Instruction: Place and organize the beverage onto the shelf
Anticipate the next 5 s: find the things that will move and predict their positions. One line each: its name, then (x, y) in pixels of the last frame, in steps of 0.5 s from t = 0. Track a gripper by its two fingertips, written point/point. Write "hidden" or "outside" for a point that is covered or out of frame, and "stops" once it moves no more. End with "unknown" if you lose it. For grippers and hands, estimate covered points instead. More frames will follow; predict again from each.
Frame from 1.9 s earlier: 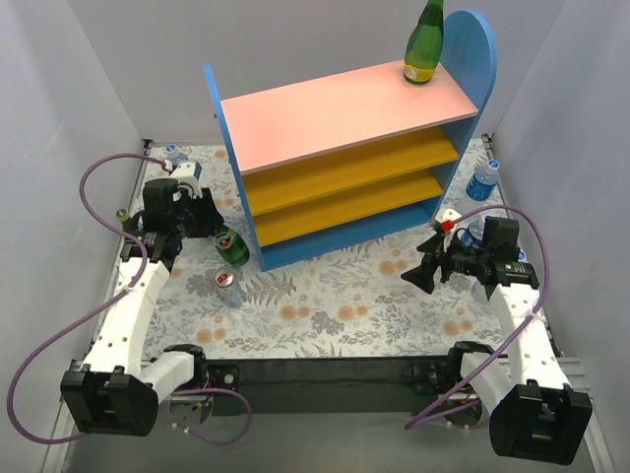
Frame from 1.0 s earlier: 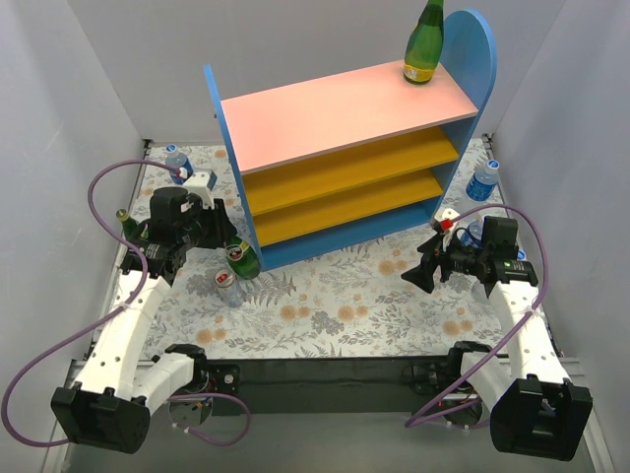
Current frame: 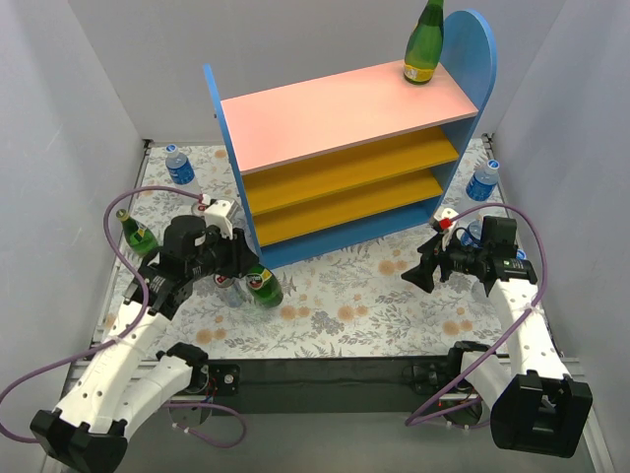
green glass bottle: (259, 279) (286, 285) (324, 288) (360, 283) (383, 268) (389, 258) (390, 252) (396, 243) stops
robot's left gripper: (249, 255)/(259, 258) (273, 264)/(281, 269) (323, 276)/(331, 283) (366, 260)/(375, 267) (389, 242)/(399, 248) (392, 233)/(403, 239) (392, 228)/(403, 234) (396, 218)/(407, 223) stops
robot's right gripper: (401, 274)/(417, 250) (402, 274)/(418, 249) (402, 275)/(417, 249) (394, 290)/(401, 255) (382, 292)/(386, 258) (380, 279)/(386, 249) (377, 272)/(384, 245) (377, 259)/(385, 234) stops

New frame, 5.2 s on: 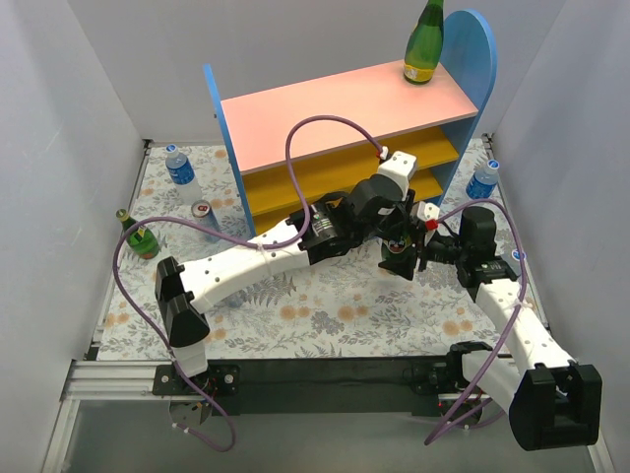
green glass bottle: (397, 241) (398, 241) (400, 245) (428, 205) (448, 152) (459, 97) (454, 85) (448, 72) (445, 60) stops
robot's left gripper: (397, 215)/(408, 220) (391, 209)/(413, 215) (380, 191)/(409, 200) (357, 221)/(382, 236) (348, 245)/(369, 262) (348, 251)/(368, 269) (344, 258)/(364, 276) stops
robot's right gripper: (378, 262)/(386, 237) (379, 262)/(387, 238) (380, 265)/(389, 241) (409, 228)/(424, 205) (422, 178)/(439, 153) (426, 112)/(445, 91) (418, 87)/(439, 72) (412, 83)/(436, 68) (416, 78)/(443, 64) (413, 80)/(448, 61) (430, 74)/(470, 55)

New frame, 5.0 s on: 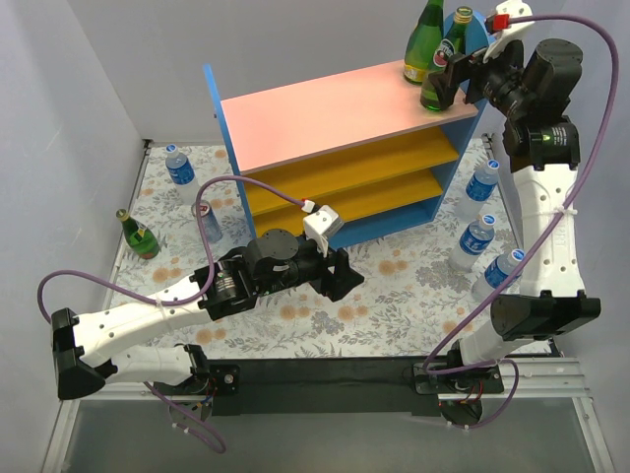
robot's left gripper: (345, 259)/(364, 277) (345, 260)/(364, 277) (344, 259)/(363, 277) (344, 260)/(362, 278) (340, 254)/(359, 274) (332, 206)/(354, 230) (295, 112)/(338, 129) (152, 69)/(211, 62) (213, 38)/(274, 37) outside (68, 66)/(113, 42)
robot's right gripper: (430, 74)/(471, 54) (434, 78)/(468, 62) (430, 77)/(469, 58) (438, 76)/(480, 56) (447, 94)/(493, 70) (423, 199)/(454, 163) (398, 262)/(412, 228) (393, 273)/(405, 241) (393, 274)/(405, 243) (393, 276)/(406, 245) (393, 279)/(406, 248)

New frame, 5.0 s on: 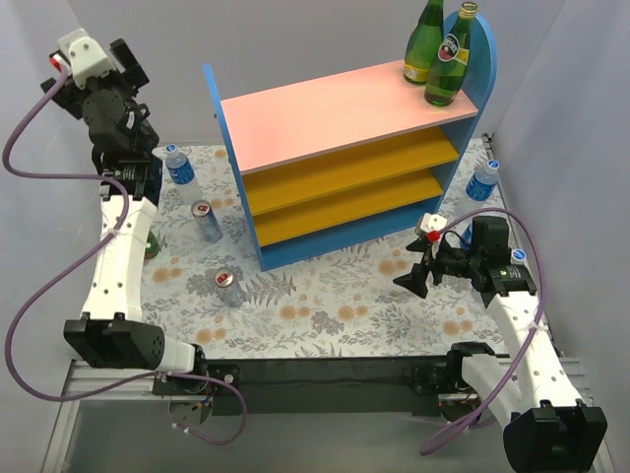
green glass bottle: (138, 236) hidden hidden hidden hidden hidden hidden (161, 245) (179, 246) (208, 246) (224, 243)
robot's left gripper: (67, 75)/(112, 50) (98, 183)/(132, 151) (118, 235)/(143, 202) (117, 246)/(138, 217) (111, 237)/(129, 211) (112, 227)/(127, 208) (116, 221)/(123, 213) (125, 230)/(134, 223) (159, 227)/(169, 222) (191, 224)/(200, 222) (208, 219)/(217, 217)

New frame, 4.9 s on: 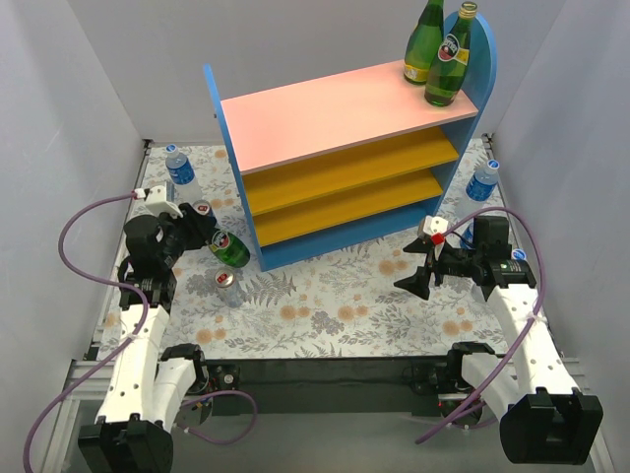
green glass bottle: (222, 242) (232, 247) (242, 254) (258, 266) (279, 283) (307, 299) (343, 288) (372, 276) stops
robot's left gripper: (205, 219)/(215, 218) (218, 221)/(227, 221) (233, 226)/(241, 227) (245, 234)/(252, 236) (273, 249)/(280, 253) (310, 266)/(317, 273) (355, 266)/(363, 274) (384, 252)/(392, 260) (385, 237)/(406, 257) (379, 227)/(404, 248) (378, 247)/(401, 267)
robot's right gripper: (393, 282)/(403, 250) (393, 283)/(403, 251) (393, 283)/(403, 251) (393, 283)/(403, 251) (393, 284)/(401, 252) (393, 286)/(402, 255) (395, 290)/(404, 258) (398, 289)/(409, 258) (400, 291)/(411, 259) (398, 298)/(406, 265) (398, 295)/(406, 261)

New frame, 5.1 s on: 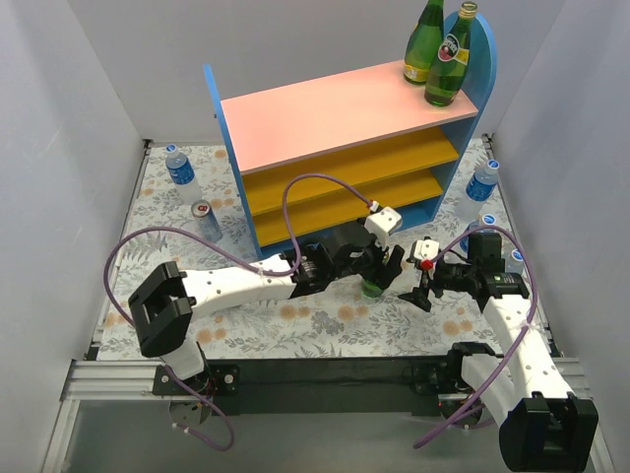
green glass bottle: (374, 275) (375, 277) (379, 276) (393, 263) (399, 252) (402, 246) (403, 244) stops
robot's left gripper: (379, 251)/(401, 270) (384, 252)/(393, 259) (379, 247)/(389, 252) (390, 234)/(401, 237) (395, 226)/(406, 229) (397, 222)/(408, 225) (400, 221)/(411, 224) (398, 217)/(415, 221) (391, 214)/(418, 220) (389, 212)/(418, 219) (385, 206)/(414, 214)
robot's right gripper: (398, 295)/(406, 261) (398, 294)/(407, 261) (392, 293)/(399, 262) (386, 275)/(398, 245) (383, 267)/(395, 238) (383, 263)/(394, 239) stops

